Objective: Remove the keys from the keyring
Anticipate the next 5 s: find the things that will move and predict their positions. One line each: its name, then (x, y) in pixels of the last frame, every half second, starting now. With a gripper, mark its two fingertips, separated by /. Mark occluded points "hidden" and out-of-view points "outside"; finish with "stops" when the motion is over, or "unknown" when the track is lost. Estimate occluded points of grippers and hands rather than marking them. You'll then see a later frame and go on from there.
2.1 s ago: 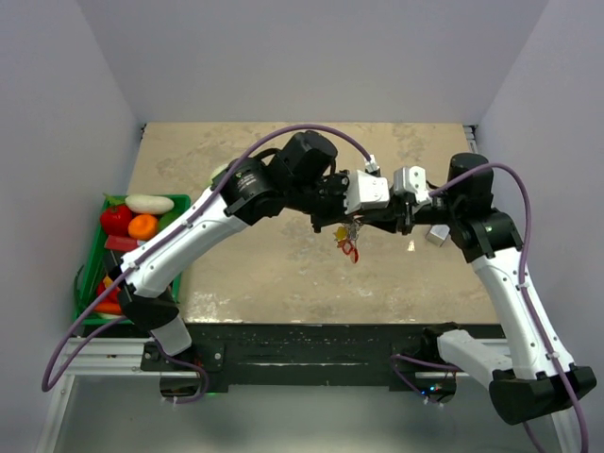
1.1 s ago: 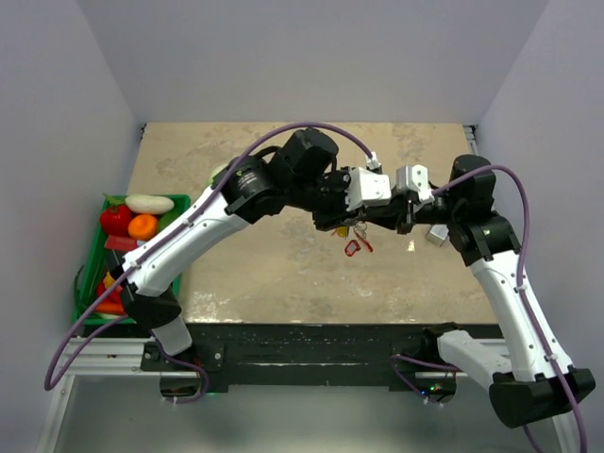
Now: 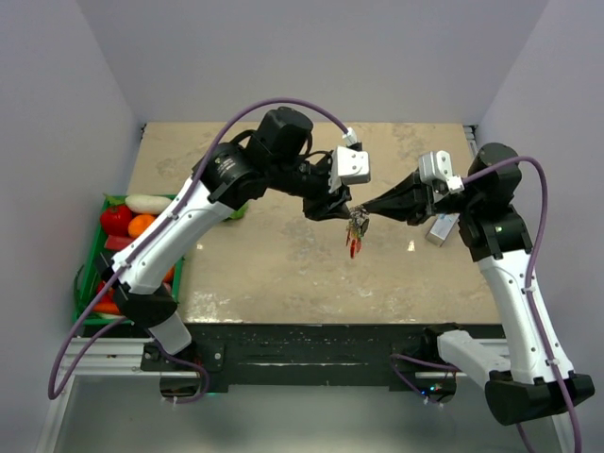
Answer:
red-handled metal keyring with colourful tagged keys: (357, 228) (357, 228) (357, 228) (358, 227) (357, 229) (359, 230) (366, 230) (364, 235) (368, 234) stops
robot's left gripper: (351, 200)/(351, 215) (352, 210)/(352, 210) (353, 211)/(353, 212) (354, 208)/(354, 215) (354, 209)/(354, 209) (356, 210)/(356, 210) (360, 214)/(360, 214) (360, 220)/(360, 220) stops

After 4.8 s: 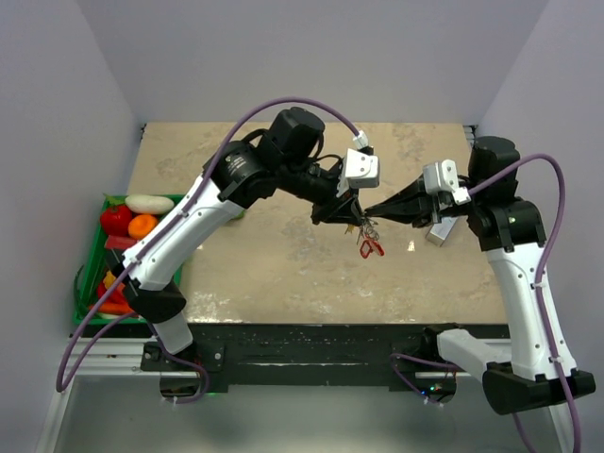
red-handled metal keyring with colourful tagged keys: (369, 235) (372, 235) (372, 235) (366, 235) (367, 237) (369, 238) (371, 240) (372, 241) (372, 242) (351, 244) (339, 242)
robot's left gripper: (363, 219)/(363, 223) (364, 221)/(364, 221) (368, 222)/(368, 225) (360, 195)/(360, 217) (361, 205)/(361, 208) (370, 214)/(369, 221) (370, 219)/(370, 225) (371, 223)/(370, 228) (374, 226)/(374, 226) (355, 223)/(355, 223) (340, 222)/(340, 222)
robot's right gripper: (365, 211)/(365, 211) (368, 211)/(368, 211) (370, 212)/(370, 212) (371, 220)/(371, 220) (373, 215)/(373, 215) (374, 216)/(374, 216) (374, 216)/(374, 216) (374, 217)/(374, 217) (375, 217)/(375, 217) (379, 229)/(380, 207) (383, 203)/(387, 191)

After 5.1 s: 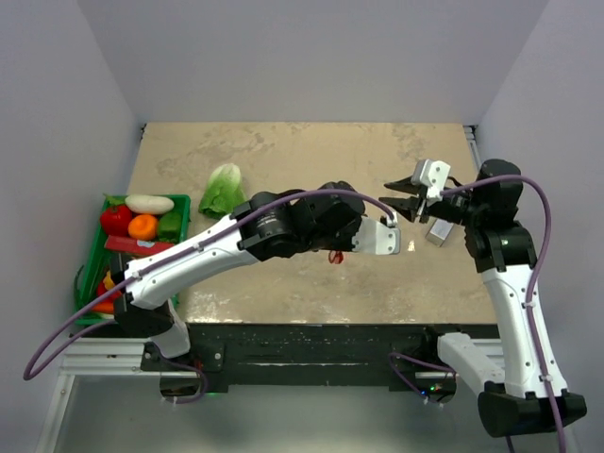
red-handled metal keyring with colourful tagged keys: (337, 242) (342, 243) (348, 246) (351, 250) (349, 252) (348, 250) stops
robot's left gripper: (338, 223)/(338, 223) (341, 227)/(341, 227) (350, 231)/(350, 231) (352, 235)/(352, 235) (351, 236)/(351, 236) (350, 234)/(350, 234) (352, 234)/(352, 234) (352, 234)/(352, 234) (352, 234)/(352, 234) (352, 233)/(352, 233) (352, 227)/(352, 230)
robot's right gripper: (380, 197)/(385, 185) (359, 208)/(360, 198) (352, 223)/(352, 216) (353, 232)/(353, 226) (358, 238)/(358, 227) (358, 242)/(358, 231) (359, 239)/(358, 229) (362, 236)/(362, 224) (360, 237)/(360, 229) (357, 233)/(357, 233) (357, 231)/(357, 231)

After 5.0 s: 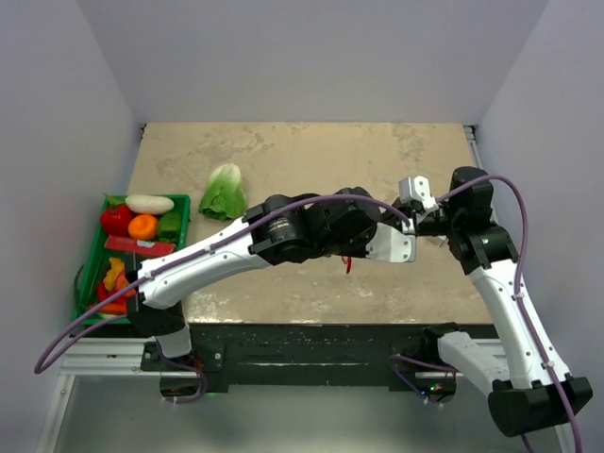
red-handled metal keyring with colourful tagged keys: (349, 246) (365, 237) (363, 248) (364, 243) (365, 244) (366, 245) (368, 246) (373, 246) (370, 250) stops
robot's left gripper: (352, 227)/(352, 230) (349, 192)/(350, 200) (346, 212)/(346, 220) (354, 216)/(353, 223) (361, 224)/(359, 231) (365, 224)/(365, 225) (365, 224)/(365, 224) (368, 230)/(368, 230) (371, 236)/(371, 236) (373, 231)/(373, 231) (358, 208)/(357, 219)
robot's right gripper: (357, 231)/(357, 231) (369, 211)/(369, 211) (374, 215)/(374, 215) (376, 219)/(376, 219) (375, 219)/(375, 219) (376, 220)/(376, 220) (376, 220)/(376, 220) (376, 221)/(376, 221) (374, 223)/(374, 223) (373, 229)/(373, 229) (372, 229)/(372, 229)

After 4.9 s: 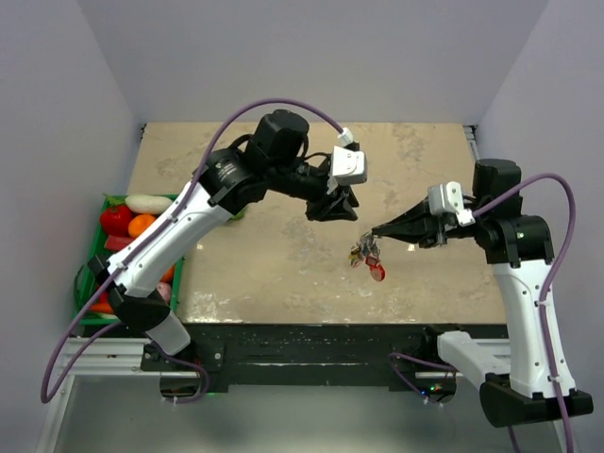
red-handled metal keyring with colourful tagged keys: (368, 253) (368, 253) (367, 252) (367, 252) (366, 254) (363, 250) (331, 229) (324, 230) (326, 232) (322, 227) (317, 226)
robot's left gripper: (358, 206)/(358, 217) (362, 217)/(360, 229) (366, 226)/(363, 235) (367, 231)/(365, 237) (369, 232)/(368, 237) (369, 230)/(369, 230) (331, 206)/(331, 206) (322, 211)/(322, 211) (326, 215)/(326, 215) (327, 215)/(327, 215) (334, 220)/(334, 220)
robot's right gripper: (373, 230)/(373, 230) (372, 227)/(372, 227) (372, 227)/(372, 227) (371, 226)/(371, 226) (372, 227)/(372, 227) (373, 233)/(372, 221) (380, 238)/(381, 211) (358, 277)/(352, 256) (335, 264)/(331, 249) (334, 234)/(335, 221) (334, 223)/(336, 209)

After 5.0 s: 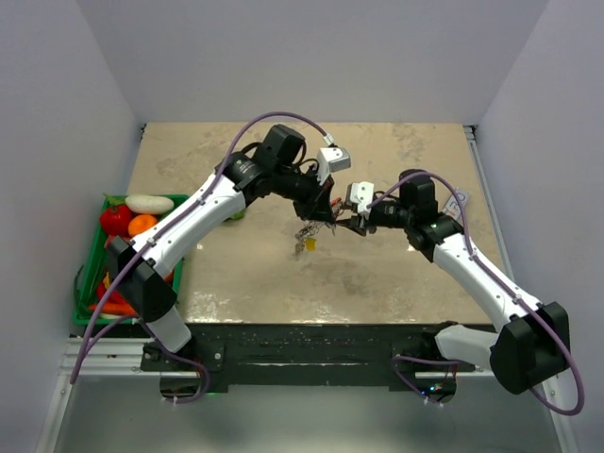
red-handled metal keyring with colourful tagged keys: (316, 226) (330, 287) (332, 290) (332, 290) (332, 290) (332, 290) (332, 290) (330, 289) (329, 284) (330, 283) (333, 279)
robot's left gripper: (335, 221)/(335, 221) (332, 214)/(332, 214) (323, 211)/(328, 218) (337, 247)/(342, 259) (342, 253)/(346, 265) (340, 254)/(343, 262) (339, 261)/(341, 269) (337, 262)/(338, 267) (337, 263)/(337, 265) (337, 260)/(337, 260) (341, 251)/(341, 251)
robot's right gripper: (335, 221)/(337, 207) (340, 216)/(342, 200) (385, 218)/(390, 202) (395, 232)/(401, 216) (399, 236)/(406, 219) (399, 238)/(406, 220) (399, 238)/(406, 221) (399, 239)/(406, 222) (399, 240)/(406, 224) (399, 241)/(406, 224) (393, 249)/(398, 231)

